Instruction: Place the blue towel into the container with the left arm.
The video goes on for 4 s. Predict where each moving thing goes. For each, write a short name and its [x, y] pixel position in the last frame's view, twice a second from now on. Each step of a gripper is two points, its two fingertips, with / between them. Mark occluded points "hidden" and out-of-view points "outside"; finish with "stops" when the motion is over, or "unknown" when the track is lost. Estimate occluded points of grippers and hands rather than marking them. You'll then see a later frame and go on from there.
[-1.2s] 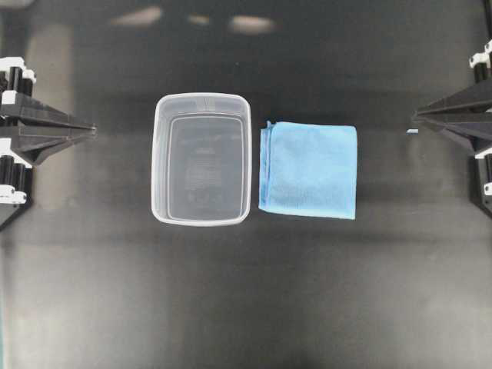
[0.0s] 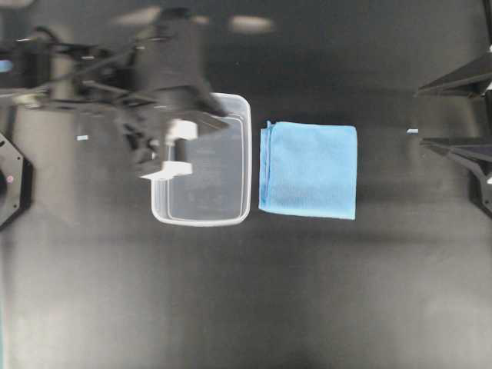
blue towel: [308, 170] [308, 170] [308, 169] [307, 163] [306, 158] [290, 152] [240, 144] [212, 143] [211, 145]
left gripper: [228, 115]/[229, 126] [277, 119]/[277, 141] [316, 124]/[315, 153] [315, 130]/[314, 150] [313, 136]/[313, 148] [282, 133]/[281, 141] [222, 125]/[221, 132] [194, 110]/[190, 143] [194, 98]/[186, 159]
right gripper: [415, 94]/[420, 142] [430, 93]/[433, 141] [441, 91]/[444, 140] stops

